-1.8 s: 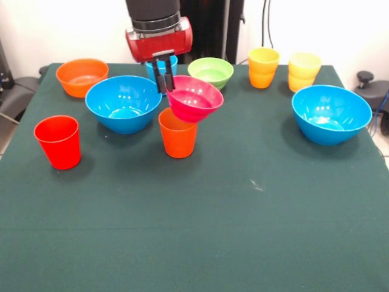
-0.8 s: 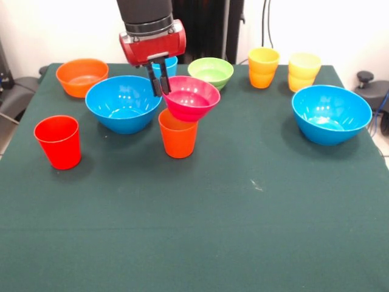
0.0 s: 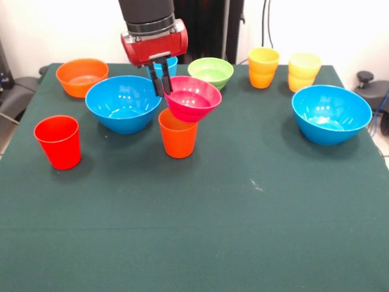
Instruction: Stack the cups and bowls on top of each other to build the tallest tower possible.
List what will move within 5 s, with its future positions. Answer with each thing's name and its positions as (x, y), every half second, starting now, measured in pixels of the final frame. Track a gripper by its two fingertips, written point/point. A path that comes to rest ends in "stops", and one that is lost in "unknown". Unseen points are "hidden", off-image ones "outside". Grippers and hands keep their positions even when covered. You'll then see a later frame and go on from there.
pink bowl: (192, 99) (192, 99) (189, 97) (184, 98) (185, 100) (191, 99) (194, 100) (198, 101) (193, 104) (182, 107) (181, 106)
orange cup: (179, 133) (179, 133) (179, 133) (179, 133) (181, 131) (186, 128) (188, 129) (189, 130) (186, 131) (180, 134) (179, 133)
gripper: (167, 94)/(167, 94) (167, 94)/(167, 94) (164, 92)/(164, 92) (158, 91)/(158, 91) (160, 98)/(160, 98) (166, 102)/(166, 102) (169, 103)/(169, 103) (173, 104)/(173, 104) (172, 104)/(172, 104) (156, 102)/(156, 102) (157, 103)/(157, 103)

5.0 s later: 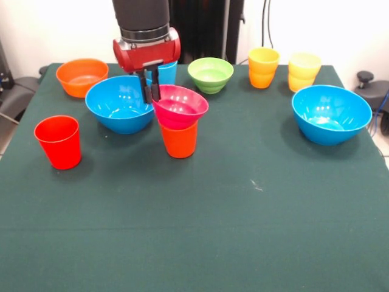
pink bowl: (180, 106) (190, 102) (185, 105) (191, 103) (188, 104) (178, 107) stops
orange cup: (179, 133) (185, 131) (184, 133) (187, 132) (185, 133) (181, 134) stops
gripper: (156, 102)/(156, 102) (165, 106)/(165, 106) (178, 104)/(159, 110) (186, 104)/(166, 111) (187, 101)/(167, 108) (167, 93)/(145, 98) (151, 83)/(128, 87) (137, 78)/(113, 81) (115, 81)/(91, 86) (109, 91)/(86, 97) (102, 101)/(78, 107)

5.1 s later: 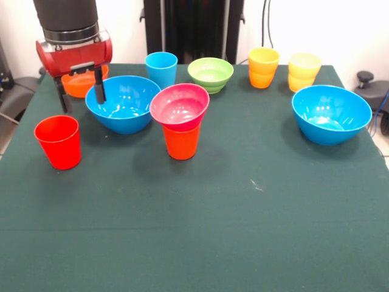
gripper: (101, 103)/(77, 110) (99, 109)/(75, 116) (100, 109)/(76, 116) (113, 113)/(90, 120) (115, 113)/(92, 121) (111, 112)/(88, 120) (104, 113)/(81, 120) (102, 113)/(79, 120) (101, 117)/(78, 124) (104, 120)/(81, 127) (103, 121)/(80, 128)

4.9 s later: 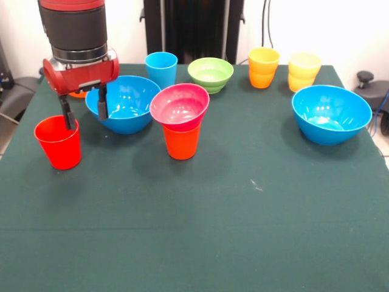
gripper: (103, 121)/(80, 128) (100, 121)/(77, 128) (93, 130)/(69, 137) (92, 139)/(68, 145) (91, 139)/(67, 145) (86, 136)/(63, 142) (83, 131)/(61, 136) (74, 125)/(51, 129) (60, 116)/(37, 120) (65, 116)/(43, 120) (80, 116)/(59, 121)

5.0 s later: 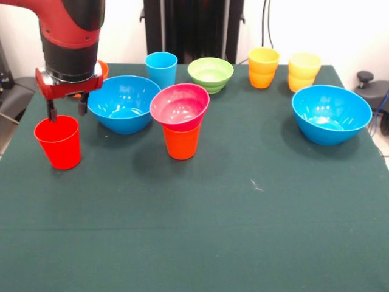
red cup: (60, 142) (60, 139) (59, 141) (59, 141) (59, 141) (59, 141) (63, 137) (68, 136) (70, 140) (67, 133) (60, 106)
gripper: (80, 116)/(59, 121) (90, 114)/(70, 119) (87, 113)/(67, 118) (75, 113)/(53, 117) (79, 117)/(57, 121) (93, 123)/(72, 129) (102, 131)/(83, 137) (94, 139)/(94, 140) (92, 140)/(92, 140) (90, 134)/(90, 134) (84, 106)/(84, 106)

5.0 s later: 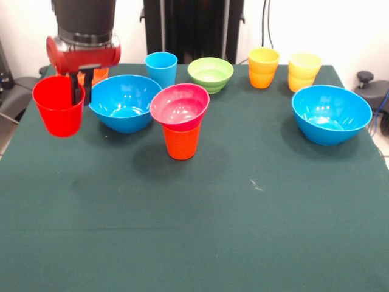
red cup: (60, 106) (74, 91) (116, 88) (154, 75) (169, 62) (178, 60) (179, 64) (171, 68) (172, 78) (179, 85) (185, 91)
gripper: (84, 106)/(84, 106) (100, 90)/(100, 90) (139, 86)/(139, 86) (174, 73)/(174, 73) (189, 59)/(189, 59) (198, 57)/(198, 57) (196, 62)/(196, 62) (188, 67)/(188, 67) (188, 76)/(188, 76) (197, 84)/(197, 84) (201, 89)/(201, 89)

